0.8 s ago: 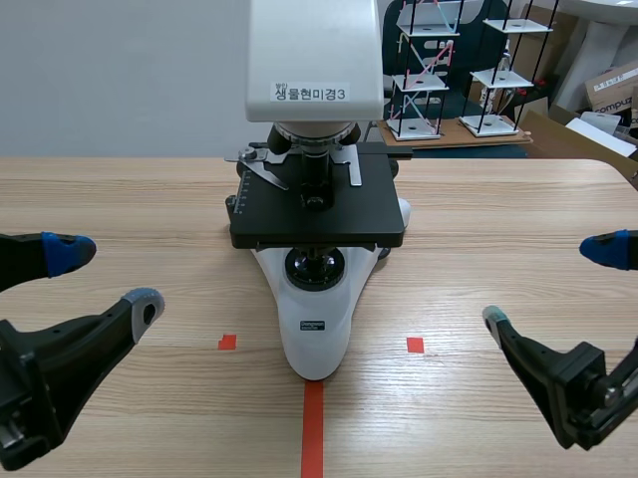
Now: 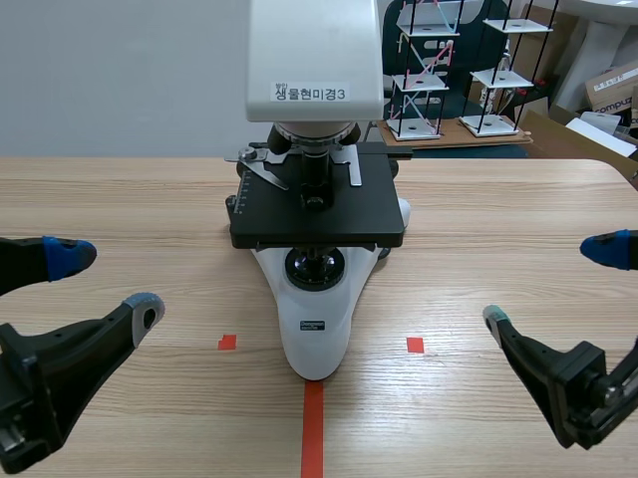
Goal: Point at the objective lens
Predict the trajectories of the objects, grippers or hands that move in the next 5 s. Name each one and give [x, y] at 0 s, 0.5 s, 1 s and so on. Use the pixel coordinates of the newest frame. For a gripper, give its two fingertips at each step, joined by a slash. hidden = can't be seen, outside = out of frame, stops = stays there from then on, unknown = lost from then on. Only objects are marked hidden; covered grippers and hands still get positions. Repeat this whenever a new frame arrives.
robot's left gripper: [92, 261]/[145, 299] [93, 267]/[146, 305] [111, 262]/[117, 266] [152, 250]/[152, 250] [207, 214]/[207, 214] [242, 200]/[242, 200] [273, 206]/[273, 206] [285, 193]/[285, 193] stops

